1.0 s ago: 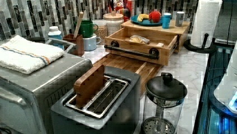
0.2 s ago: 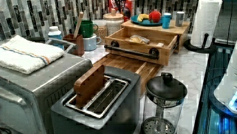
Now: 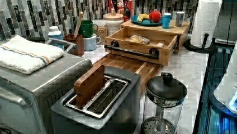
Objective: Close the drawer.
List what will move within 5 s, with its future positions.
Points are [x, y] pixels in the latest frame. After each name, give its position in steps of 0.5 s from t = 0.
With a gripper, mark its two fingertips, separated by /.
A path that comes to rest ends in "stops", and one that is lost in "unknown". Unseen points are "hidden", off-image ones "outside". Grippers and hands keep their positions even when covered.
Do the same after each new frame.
wooden drawer with black handle: [141, 45] [141, 45] [141, 45] [141, 45] [141, 45] [141, 45] [141, 45] [142, 44] [144, 43] [146, 41] [151, 37]
robot gripper: [116, 13]/[125, 10] [114, 21]/[129, 17] [114, 30]/[128, 25] [114, 39]/[119, 36] [113, 47]/[114, 45] [119, 55]/[120, 54] [126, 63]/[127, 62] [129, 61]/[130, 59] [131, 57]/[132, 56] [132, 54]/[134, 53] [136, 50]/[137, 48]

